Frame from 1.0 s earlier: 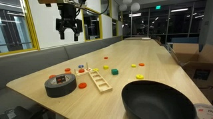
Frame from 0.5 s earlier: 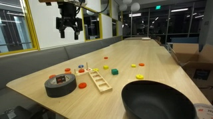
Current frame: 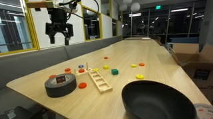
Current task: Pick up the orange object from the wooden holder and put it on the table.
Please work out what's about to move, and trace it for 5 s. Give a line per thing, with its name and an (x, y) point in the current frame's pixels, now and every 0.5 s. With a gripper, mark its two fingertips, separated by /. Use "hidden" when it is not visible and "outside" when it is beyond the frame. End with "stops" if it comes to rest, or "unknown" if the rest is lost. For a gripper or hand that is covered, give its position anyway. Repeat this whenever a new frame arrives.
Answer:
gripper: (67, 45)/(54, 44) (54, 52)/(41, 51) (56, 62)/(44, 60) (65, 69)/(53, 68) (71, 73)/(59, 71) (73, 75)/(61, 72) (73, 74)/(62, 71) (73, 74)/(62, 70) (72, 74)/(62, 71) (70, 74)/(65, 73) (69, 74)/(64, 72)

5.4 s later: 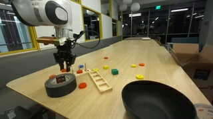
orange ring: (64, 70) (59, 65) (47, 65) (44, 69) (50, 70) (53, 70) stops
gripper: (68, 72)/(63, 71) (64, 67)/(58, 66) (52, 66)/(47, 65) (48, 70)/(43, 69) (54, 72)/(49, 70) (57, 70)/(52, 69) (63, 70)/(53, 68) (58, 63)/(46, 62) (51, 43)/(37, 43) (43, 25)/(30, 27) (41, 24)/(29, 27)

